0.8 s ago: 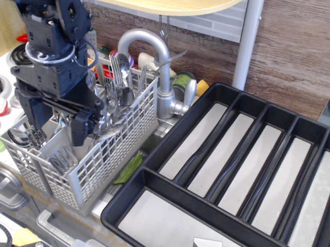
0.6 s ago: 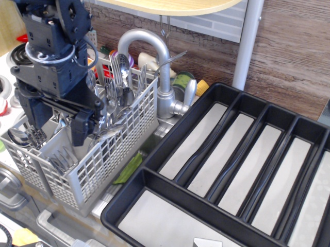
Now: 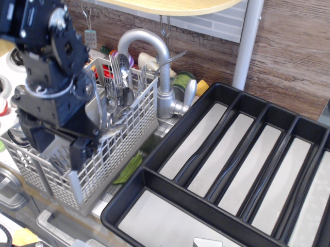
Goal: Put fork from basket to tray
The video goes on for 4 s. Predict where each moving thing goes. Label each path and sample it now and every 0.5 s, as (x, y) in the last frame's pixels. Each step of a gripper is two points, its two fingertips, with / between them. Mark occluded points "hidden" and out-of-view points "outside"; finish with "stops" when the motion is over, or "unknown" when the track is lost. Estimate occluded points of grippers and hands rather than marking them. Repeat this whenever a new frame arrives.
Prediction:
metal fork: (65, 180) (65, 180) (67, 160) (83, 112) (132, 95) (162, 108) (192, 121) (216, 132) (216, 138)
black robot gripper: (44, 151)/(74, 168) (51, 162)/(65, 170) (65, 144)/(70, 146) (99, 80)/(103, 82) (150, 48)/(155, 48) (177, 63)/(182, 63) (204, 78)/(209, 78) (225, 93)/(231, 92) (222, 103)/(231, 101)

